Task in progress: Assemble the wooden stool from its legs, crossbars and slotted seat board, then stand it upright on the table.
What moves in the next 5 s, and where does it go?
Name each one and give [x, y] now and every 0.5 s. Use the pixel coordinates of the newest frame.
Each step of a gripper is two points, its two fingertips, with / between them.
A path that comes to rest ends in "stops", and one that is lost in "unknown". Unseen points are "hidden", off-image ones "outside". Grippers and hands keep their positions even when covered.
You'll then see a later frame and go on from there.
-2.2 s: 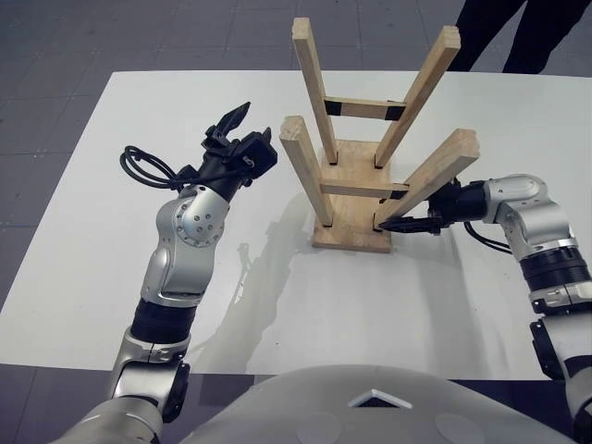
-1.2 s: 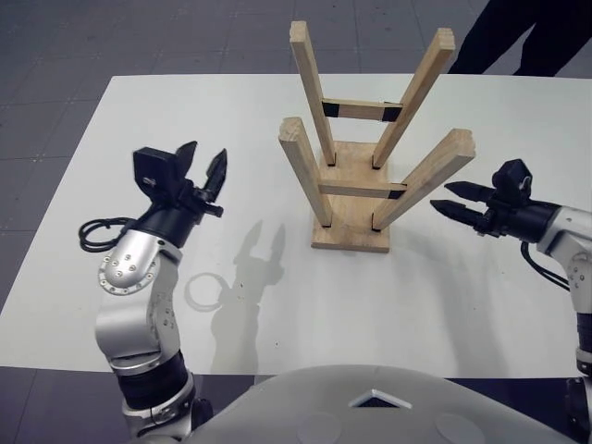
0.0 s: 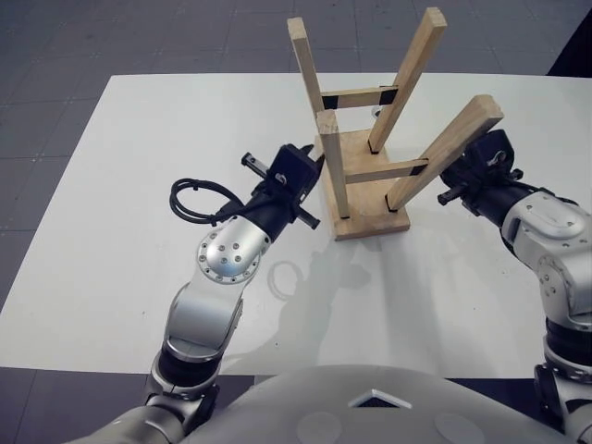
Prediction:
wooden stool: [387, 139] [389, 140] [389, 140] [389, 140] [391, 141] [390, 141] [390, 141] [390, 141] [393, 140] [400, 139] [406, 137]
left gripper: [313, 144]/[325, 154] [268, 154]/[280, 161] [265, 158]/[275, 165] [266, 158]/[277, 165] [266, 161]/[276, 167] [256, 152]/[266, 157] [251, 138]/[260, 145] [270, 139]/[278, 146] [281, 144]/[288, 151] [282, 152]/[289, 159] [283, 160]/[290, 166]
right gripper: [435, 160]/[446, 154] outside outside outside [456, 44]/[467, 39] outside [445, 189]/[451, 181] [389, 227]/[392, 219] [381, 214]/[384, 207] [405, 192]/[408, 185] [429, 170]/[432, 163]

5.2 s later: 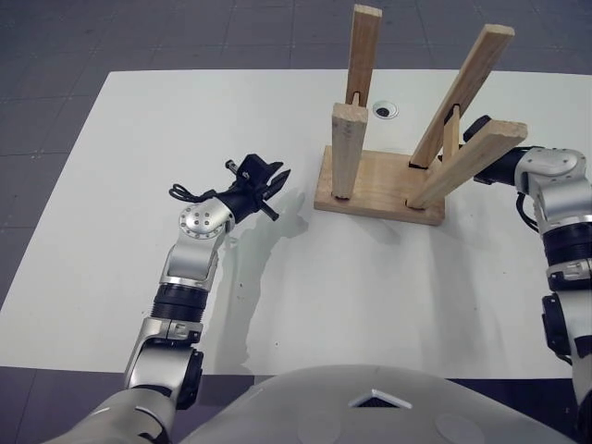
wooden stool: [409, 137] [394, 138] [372, 146] [351, 157] [354, 161] [362, 169] stops
left gripper: [283, 163]/[290, 169] [294, 180]/[301, 185] [292, 195]/[298, 201] [268, 199]/[275, 206] [258, 198]/[266, 204] [272, 211]/[280, 217] [264, 195]/[275, 203] [251, 158]/[265, 174] [259, 181]/[270, 216] [285, 178]/[295, 220] [301, 170]/[310, 215]
right gripper: [438, 161]/[441, 154] [426, 183]/[430, 176] [411, 206]/[415, 198] [401, 220]/[404, 212] [404, 222]/[407, 214] [408, 227]/[411, 220] [430, 207]/[434, 197] [459, 164]/[466, 152] [468, 212]/[465, 181] [448, 216]/[442, 172] [427, 216]/[420, 174]

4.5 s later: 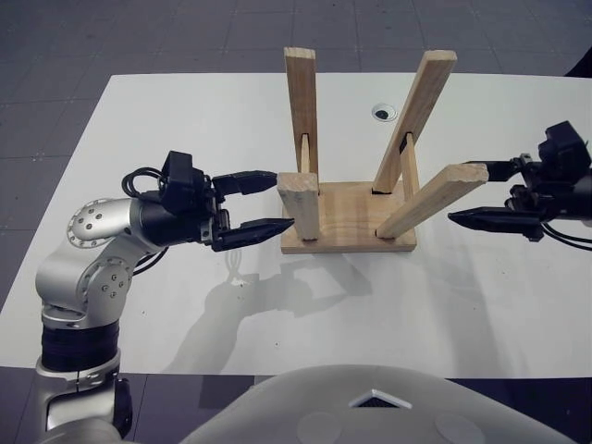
wooden stool: [364, 170] [364, 170] [364, 172] [370, 202] [373, 227] [363, 234] [340, 217] [362, 241] [348, 230] [339, 210] [353, 220]
left gripper: [285, 178]/[295, 220] [301, 170]/[310, 215] [302, 183]/[313, 208] [300, 211]/[313, 238] [294, 230]/[309, 257] [277, 208]/[291, 232] [261, 170]/[273, 190] [275, 207]/[288, 230] [265, 178]/[278, 198] [253, 143]/[264, 152] [290, 203]/[301, 217]
right gripper: [448, 216]/[442, 172] [427, 216]/[420, 174] [418, 207]/[415, 186] [434, 226]/[427, 205] [445, 237]/[434, 217] [439, 218]/[428, 201] [415, 177]/[406, 167] [439, 211]/[426, 198] [418, 178]/[409, 170] [395, 131]/[388, 134] [374, 168]/[373, 176]

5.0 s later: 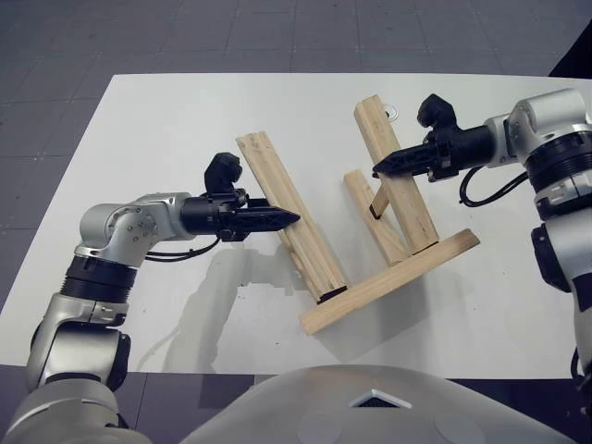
wooden stool: [353, 220] [361, 206] [366, 197] [367, 198] [363, 194] [353, 183] stops
left gripper: [290, 203]/[301, 217] [259, 190]/[267, 203] [250, 201]/[258, 216] [276, 251]/[285, 269] [288, 272]/[298, 292] [279, 252]/[290, 269] [263, 247]/[272, 268] [253, 229]/[260, 253] [264, 230]/[273, 255] [278, 239]/[286, 263] [283, 241]/[291, 264]
right gripper: [374, 168]/[373, 176] [418, 133]/[421, 127] [443, 142]/[447, 126] [442, 216]/[439, 199] [437, 260]/[432, 243] [425, 257]/[423, 242] [430, 251]/[430, 232] [432, 259]/[433, 237] [426, 253]/[425, 221] [422, 251]/[420, 213] [414, 261]/[412, 222]

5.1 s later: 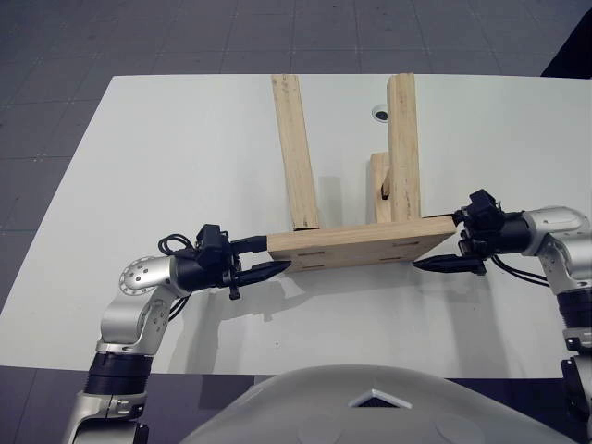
wooden stool: [354, 182] [356, 184] [353, 184] [351, 183] [358, 189] [361, 199] [362, 213] [365, 228] [372, 234] [381, 239] [384, 239]
left gripper: [283, 241]/[291, 263] [284, 239]/[292, 261] [284, 239]/[292, 260] [283, 239]/[291, 259] [284, 242]/[294, 264] [278, 244]/[289, 266] [271, 249]/[283, 271] [264, 253]/[278, 276] [262, 256]/[276, 279] [273, 261]/[287, 285] [275, 257]/[289, 278]
right gripper: [413, 264]/[410, 224] [408, 256]/[406, 232] [406, 255]/[405, 232] [404, 254]/[403, 232] [415, 259]/[413, 237] [425, 260]/[422, 238] [440, 261]/[434, 241] [459, 264]/[449, 244] [470, 266]/[459, 246] [466, 272]/[455, 251] [462, 263]/[452, 245]

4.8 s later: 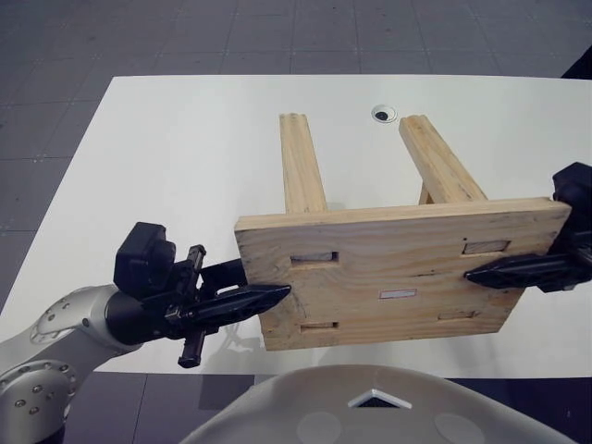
wooden stool: [386, 243] [381, 232] [378, 228] [365, 199] [343, 159] [325, 129] [328, 122] [337, 125] [342, 128] [323, 130] [313, 132]
left gripper: [278, 265]/[291, 288] [271, 247]/[285, 264] [265, 235]/[278, 248] [251, 196]/[260, 197] [237, 140]/[241, 128] [224, 95]/[225, 78] [230, 92]/[231, 72] [239, 99]/[241, 78] [240, 104]/[242, 84] [223, 101]/[223, 82] [214, 85]/[197, 53]
right gripper: [463, 276]/[453, 255] [460, 245]/[450, 230] [459, 226]/[450, 215] [438, 182]/[431, 181] [407, 132]/[403, 144] [381, 90]/[381, 108] [382, 72]/[383, 93] [399, 71]/[398, 94] [438, 72]/[421, 118] [477, 58]/[436, 119] [480, 65]/[436, 117]

